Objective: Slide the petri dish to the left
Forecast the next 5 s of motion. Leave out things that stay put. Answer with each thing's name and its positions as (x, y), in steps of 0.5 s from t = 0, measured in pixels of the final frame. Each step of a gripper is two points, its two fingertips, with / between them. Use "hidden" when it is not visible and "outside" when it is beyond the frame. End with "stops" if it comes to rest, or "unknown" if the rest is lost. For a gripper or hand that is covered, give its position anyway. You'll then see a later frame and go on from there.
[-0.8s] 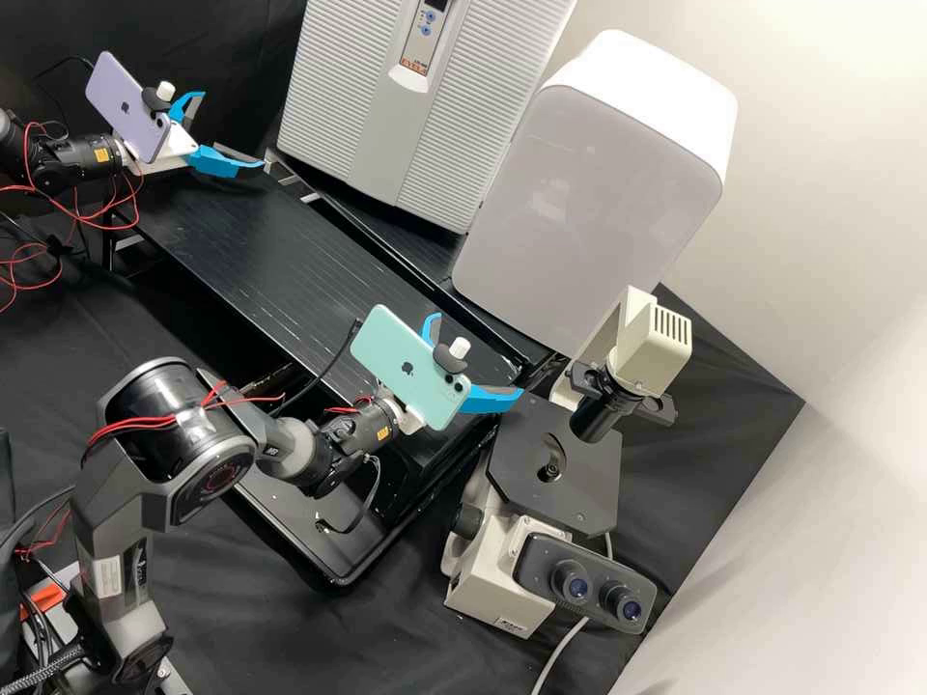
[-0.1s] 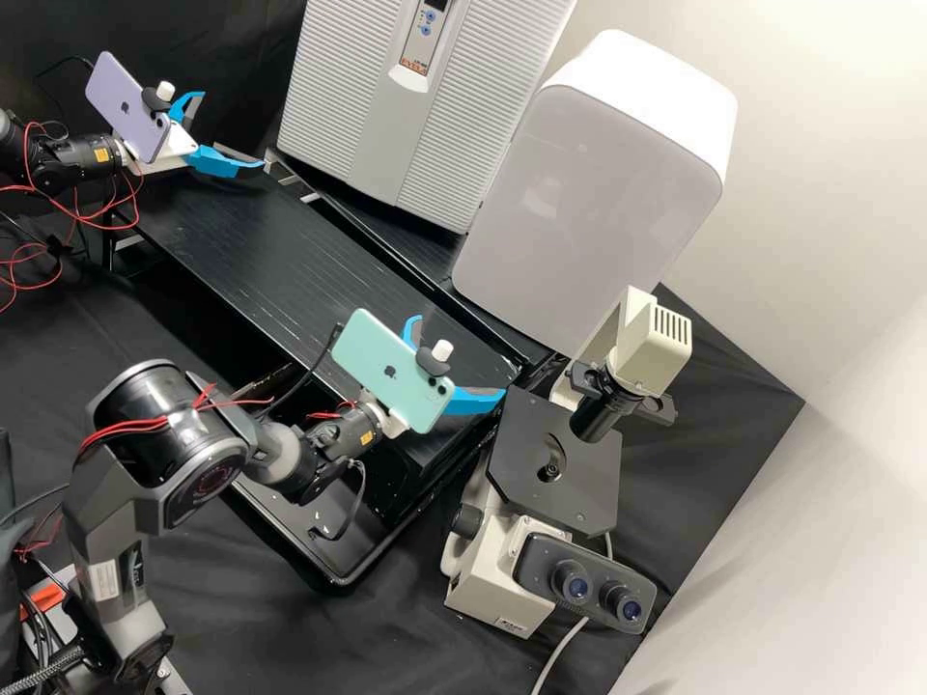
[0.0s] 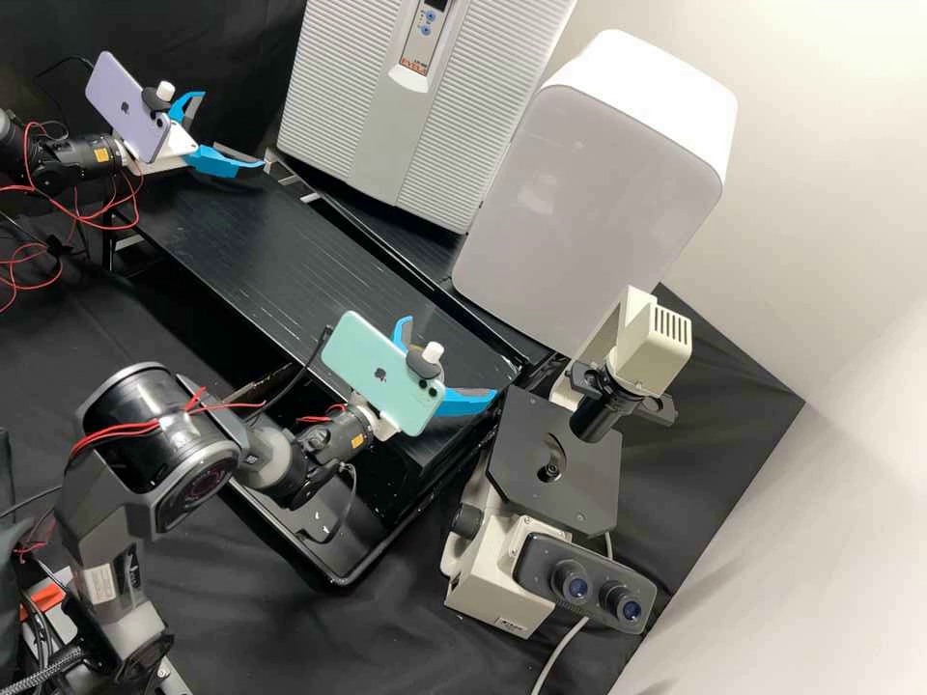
clear petri dish: (407, 372) (407, 372) (407, 372) (407, 372) (407, 372) (407, 372) (403, 368) (393, 356) (352, 311) (313, 272) (288, 248)
robot's right gripper: (494, 402)/(413, 325) (473, 412)/(390, 336) (456, 404)/(370, 332) (453, 401)/(366, 331) (445, 408)/(358, 337) (434, 395)/(369, 342) (435, 396)/(370, 342) (428, 387)/(364, 335) (383, 330)/(314, 286) (349, 277)/(276, 240) (330, 245)/(252, 214)

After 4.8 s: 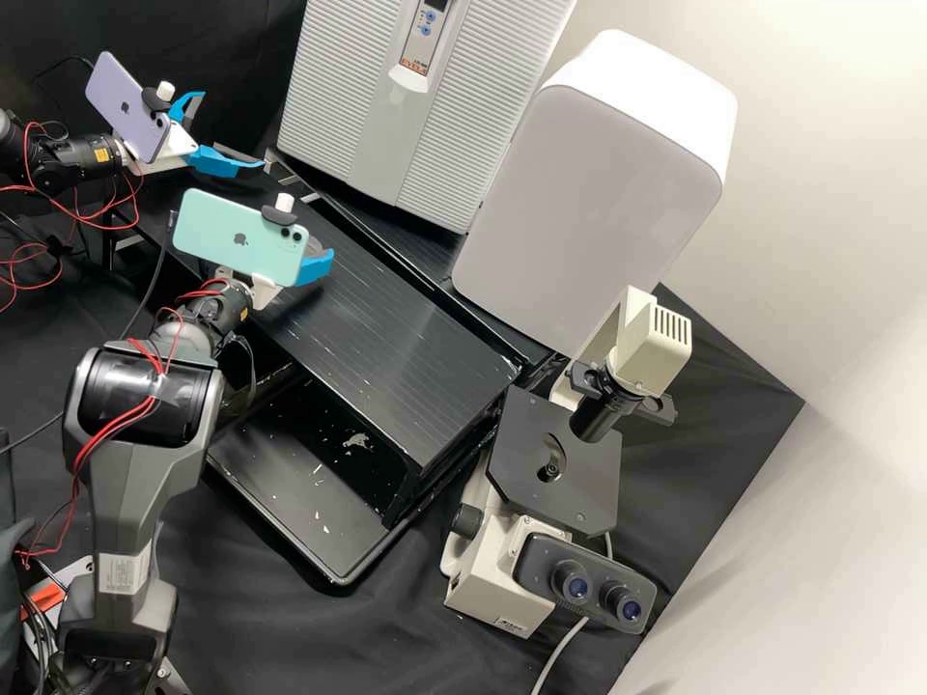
clear petri dish: (290, 250) (285, 242) (276, 234) (265, 227) hidden hidden hidden hidden hidden hidden hidden
robot's right gripper: (331, 255)/(254, 223) (327, 232)/(250, 206) (318, 234)/(242, 208) (301, 220)/(222, 197) (283, 191)/(200, 179) (278, 182)/(193, 169) (281, 207)/(199, 186) (286, 210)/(206, 190) (299, 218)/(193, 191) (305, 226)/(199, 197) (309, 233)/(197, 217)

